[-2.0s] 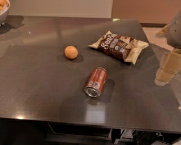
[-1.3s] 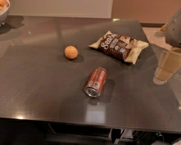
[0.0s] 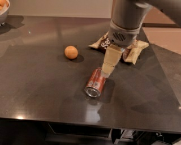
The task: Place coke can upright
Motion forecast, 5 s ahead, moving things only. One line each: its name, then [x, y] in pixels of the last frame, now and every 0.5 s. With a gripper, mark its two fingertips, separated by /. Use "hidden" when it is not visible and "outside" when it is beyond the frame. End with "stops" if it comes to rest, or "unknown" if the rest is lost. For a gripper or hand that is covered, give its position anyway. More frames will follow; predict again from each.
red coke can: [96, 82] [96, 82] [96, 82] [96, 82] [96, 82] [96, 82] [96, 82] [96, 82] [96, 82] [99, 82] [101, 79]
robot gripper: [105, 76]/[117, 35] [93, 75]/[110, 37] [89, 74]/[109, 39] [85, 73]/[111, 42] [79, 73]/[112, 49] [73, 73]/[114, 56] [70, 74]/[115, 63] [74, 76]/[119, 72] [77, 78]/[123, 80] [87, 82]/[115, 84] [92, 80]/[111, 81]

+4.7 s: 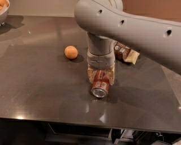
red coke can: [101, 82] [101, 77] [100, 71] [99, 65] [96, 62] [93, 61] [90, 61] [91, 62] [90, 63] [94, 67] [90, 68]
robot gripper: [92, 83]/[112, 85] [92, 79]/[110, 80] [90, 74]/[109, 72] [89, 69]/[107, 64] [86, 67]/[101, 59] [84, 66]/[95, 56] [82, 67]/[92, 56] [83, 67]/[91, 56] [83, 68]/[89, 57] [88, 70]/[93, 59] [84, 71]/[89, 61]

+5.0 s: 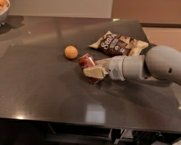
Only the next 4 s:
red coke can: [90, 68] [92, 66] [94, 65] [91, 66] [89, 67] [88, 68] [88, 68] [84, 67] [73, 67]
robot gripper: [84, 71]/[89, 61] [86, 71]/[92, 59] [88, 70]/[95, 57] [86, 71]/[93, 59] [83, 72]/[90, 60] [82, 73]/[89, 62] [81, 73]/[89, 61] [80, 76]/[93, 60] [78, 86]/[101, 57]

